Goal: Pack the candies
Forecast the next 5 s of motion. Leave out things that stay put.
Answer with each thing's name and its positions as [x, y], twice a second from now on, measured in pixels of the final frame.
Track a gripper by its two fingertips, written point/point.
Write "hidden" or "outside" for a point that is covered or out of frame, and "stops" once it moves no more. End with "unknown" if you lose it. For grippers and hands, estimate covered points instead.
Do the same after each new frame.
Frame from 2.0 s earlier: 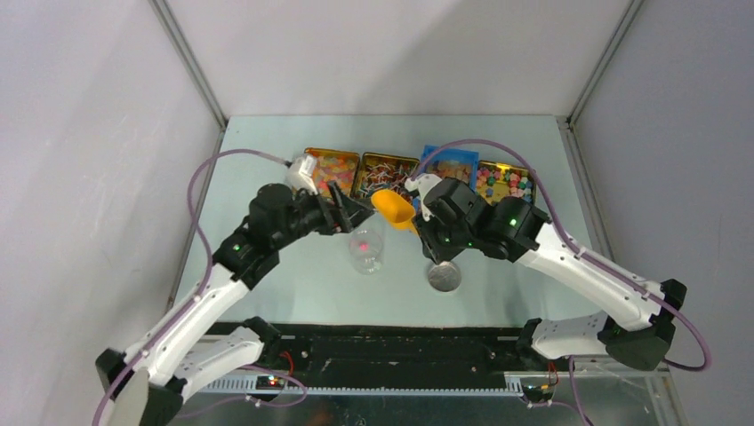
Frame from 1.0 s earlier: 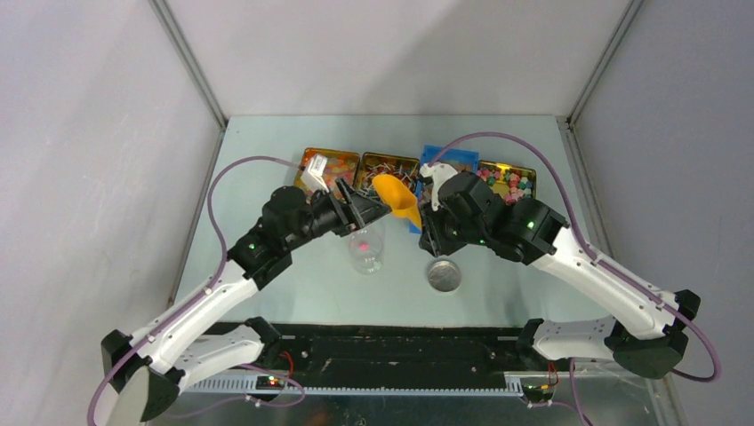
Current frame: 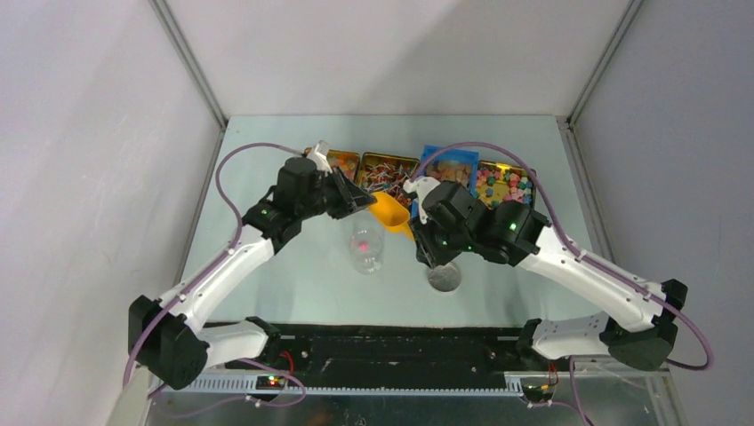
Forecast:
orange plastic scoop: [398, 222] [400, 236] [468, 314] [485, 330] [485, 326] [485, 326] [485, 326] [478, 309] [460, 266] [427, 201] [391, 149]
clear plastic jar: [366, 246] [365, 246] [345, 239] stops
robot's left gripper: [374, 201]/[375, 200] [370, 202]/[371, 201] [364, 202]/[366, 201] [388, 258]/[408, 260] [443, 294]/[458, 319] [451, 309]/[460, 336] [469, 312]/[476, 339] [467, 327]/[467, 328] [442, 304]/[443, 305] [417, 205]/[418, 205] [398, 161]/[397, 160]
robot's right gripper: [419, 256]/[426, 251] [412, 257]/[431, 245] [419, 253]/[451, 237] [448, 253]/[480, 250] [466, 237]/[491, 246] [499, 229]/[523, 246] [503, 231]/[526, 249] [505, 231]/[528, 250] [499, 230]/[520, 248] [465, 216]/[486, 222] [395, 223]/[411, 224]

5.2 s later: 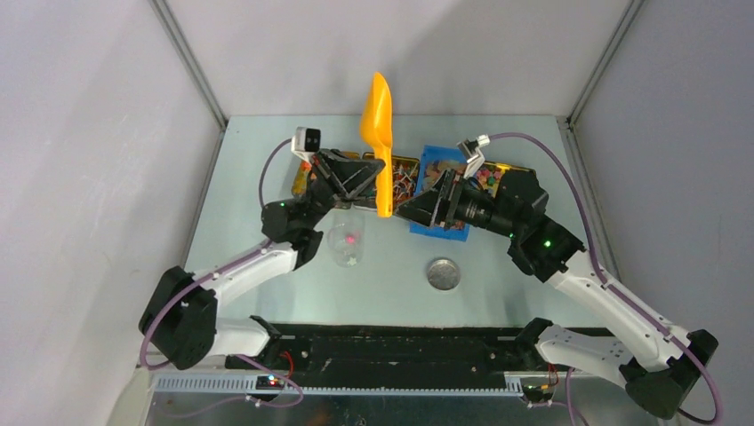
orange plastic scoop: [378, 135] [371, 139] [368, 141] [366, 145] [389, 163] [423, 193] [432, 221] [430, 228] [428, 230] [435, 214] [454, 197]
robot's left gripper: [386, 160]/[385, 160] [380, 163]/[379, 162] [377, 163]/[376, 163] [375, 164]/[375, 164] [374, 189]/[370, 182] [359, 195]/[383, 195] [405, 210]/[423, 215] [405, 215]/[416, 218] [387, 212]/[414, 219] [336, 181]/[365, 188] [317, 205]/[353, 214]
robot's right gripper: [391, 209]/[402, 209] [380, 218]/[387, 209] [365, 212]/[372, 209] [364, 213]/[366, 211] [398, 214]/[402, 213] [444, 261]/[451, 260] [449, 278]/[457, 275] [449, 274]/[457, 272] [449, 268]/[456, 266] [450, 261]/[458, 259] [468, 233]/[477, 233]

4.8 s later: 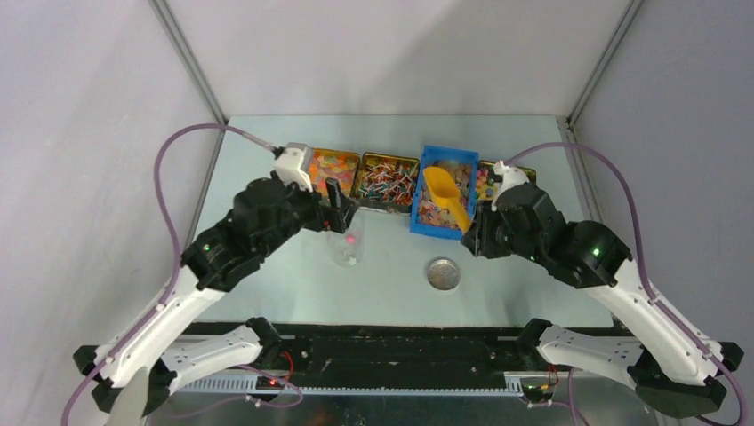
orange plastic scoop: [447, 197] [456, 200] [444, 206] [437, 206] [441, 205] [450, 209] [447, 214] [445, 209] [443, 205] [446, 203] [448, 195]
robot's left gripper: [322, 194]/[357, 201] [307, 216]/[343, 227] [307, 228]/[341, 239] stops
robot's right gripper: [464, 239]/[472, 238] [465, 233]/[474, 231] [454, 241]/[463, 239] [449, 247]/[457, 243] [447, 244]/[455, 241] [466, 252]/[475, 250] [458, 260]/[467, 257] [457, 248]/[465, 245] [455, 248]/[463, 245] [455, 246]/[463, 244] [455, 230]/[464, 229]

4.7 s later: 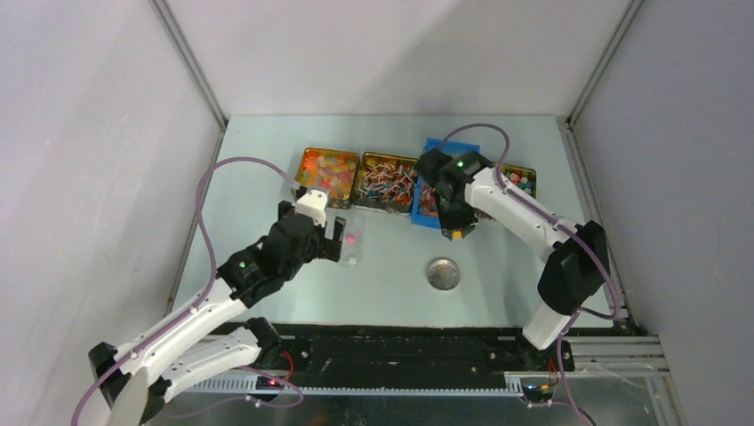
orange plastic scoop: [447, 197] [449, 193] [447, 195] [445, 198] [445, 198] [444, 195] [444, 191] [440, 183] [428, 190] [422, 203] [416, 211]
robot's left gripper: [305, 223]/[340, 234] [305, 223]/[340, 234] [305, 223]/[340, 234] [305, 223]/[340, 233] [304, 222]/[339, 232] [304, 221]/[339, 231] [304, 221]/[339, 231] [314, 218]/[348, 229] [396, 191]/[423, 199] [399, 200]/[419, 198] [395, 209]/[411, 206]
robot's right gripper: [454, 237]/[462, 235] [455, 234]/[464, 233] [453, 241]/[461, 240] [449, 240]/[457, 239] [448, 241]/[456, 240] [447, 239]/[454, 238] [449, 236]/[457, 235] [452, 238]/[459, 236] [447, 250]/[454, 248] [442, 261]/[449, 258] [441, 260]/[448, 257]

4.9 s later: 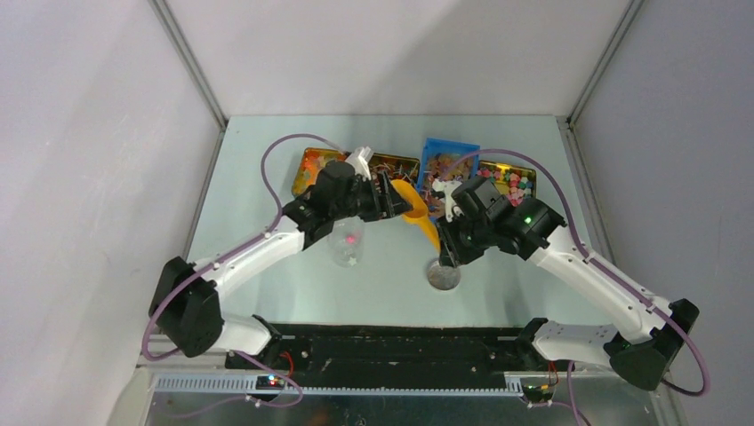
orange plastic scoop: [417, 212] [413, 208] [410, 204] [409, 211] [406, 210] [415, 210] [445, 212] [411, 246] [397, 250] stops
robot's left gripper: [395, 209]/[411, 206] [402, 202]/[407, 201] [398, 200]/[404, 199] [401, 205]/[401, 205] [395, 210]/[395, 210] [385, 213]/[398, 205] [312, 187]/[341, 182] [272, 203]/[306, 198] [270, 207]/[304, 202] [269, 213]/[304, 210] [270, 220]/[305, 220]
robot's right gripper: [442, 261]/[449, 257] [438, 258]/[445, 254] [435, 255]/[442, 252] [421, 245]/[437, 238] [417, 246]/[434, 238] [418, 240]/[425, 236] [449, 244]/[456, 242] [422, 277]/[428, 273] [410, 280]/[416, 275] stops

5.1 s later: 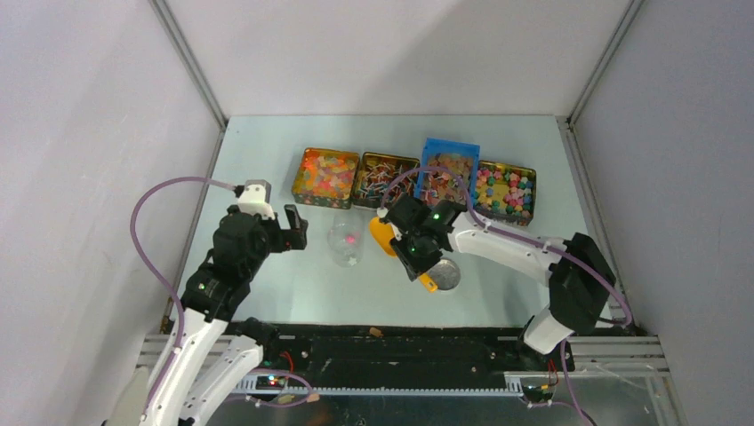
orange plastic scoop: [397, 248] [395, 244] [385, 240] [377, 237] [380, 240] [397, 231] [426, 212] [445, 199] stops
robot's left gripper: [269, 221]/[305, 221] [270, 224]/[305, 224] [299, 219]/[330, 225] [330, 216]/[352, 219] [330, 229]/[349, 229] [312, 218]/[340, 220] [308, 209]/[337, 212] [308, 216]/[337, 219] stops
robot's right gripper: [413, 277]/[419, 273] [409, 272]/[416, 268] [403, 267]/[409, 261] [395, 268]/[401, 263] [394, 261]/[400, 256] [413, 242]/[420, 237] [458, 231]/[466, 228] [452, 229]/[460, 226] [450, 224]/[457, 221] stops

